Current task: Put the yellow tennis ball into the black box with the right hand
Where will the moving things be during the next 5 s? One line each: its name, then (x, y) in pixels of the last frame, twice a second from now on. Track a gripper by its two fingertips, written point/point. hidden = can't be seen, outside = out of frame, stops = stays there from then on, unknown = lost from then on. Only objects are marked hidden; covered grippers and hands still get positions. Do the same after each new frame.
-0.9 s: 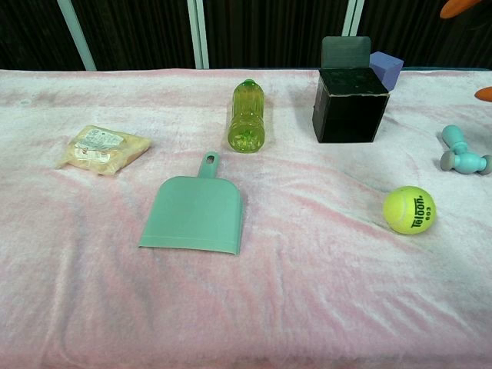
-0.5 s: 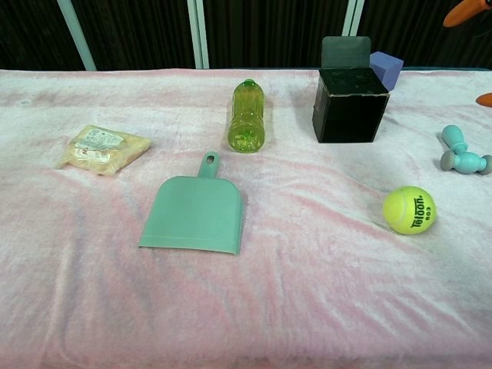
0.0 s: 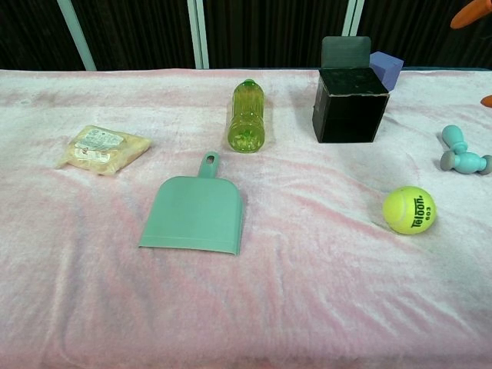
yellow tennis ball: (409, 210) (409, 210) (409, 210) (409, 210) (409, 210) (407, 208) (396, 197) (375, 176) (365, 156) (360, 139) (356, 127)
gripper with orange fingertips: (451, 27)/(481, 102) outside outside outside (444, 237)/(436, 240) (416, 239)/(409, 242) (391, 223)/(385, 227) (374, 203)/(369, 206) (362, 181)/(358, 184) (355, 157)/(352, 161) (349, 144)/(346, 148)

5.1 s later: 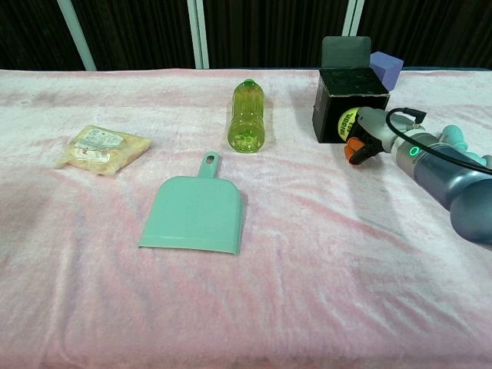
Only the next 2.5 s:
gripper with orange fingertips: (348, 143)/(345, 147) (344, 135)/(341, 139) (339, 135)/(336, 140) (337, 138)/(334, 143) (340, 138)/(336, 143) (359, 137)/(355, 143)

